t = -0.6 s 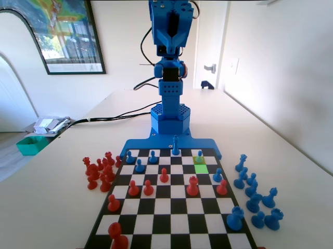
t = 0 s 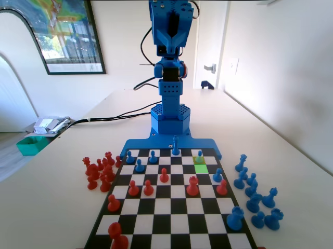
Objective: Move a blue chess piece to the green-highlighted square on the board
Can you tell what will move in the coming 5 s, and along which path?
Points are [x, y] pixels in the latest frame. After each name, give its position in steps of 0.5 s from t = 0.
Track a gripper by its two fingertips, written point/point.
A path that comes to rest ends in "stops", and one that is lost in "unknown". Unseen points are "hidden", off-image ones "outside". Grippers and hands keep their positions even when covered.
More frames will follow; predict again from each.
gripper: [167, 66]/[167, 66] [167, 66]/[167, 66] [175, 47]/[175, 47] [192, 94]/[192, 94] [197, 129]/[198, 129] [201, 151]/[204, 148] [202, 157]/[204, 154] [197, 163]/[200, 159] [196, 166]/[199, 163] [197, 168]/[199, 165] [199, 168]/[200, 166]

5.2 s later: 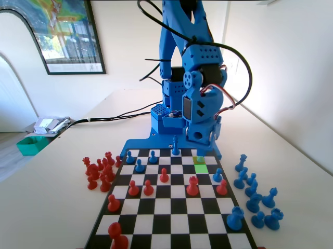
blue pawn: [200, 157] [201, 159] [202, 161] [203, 163] stops
gripper: [199, 168]/[200, 167] [199, 166]/[199, 166] [202, 171]/[203, 170] [201, 175]/[202, 175] [201, 176]/[202, 175] [200, 179]/[201, 177] [201, 180]/[204, 176] [206, 167]/[207, 166] [200, 131]/[200, 131] [170, 82]/[170, 82] [163, 73]/[163, 73]

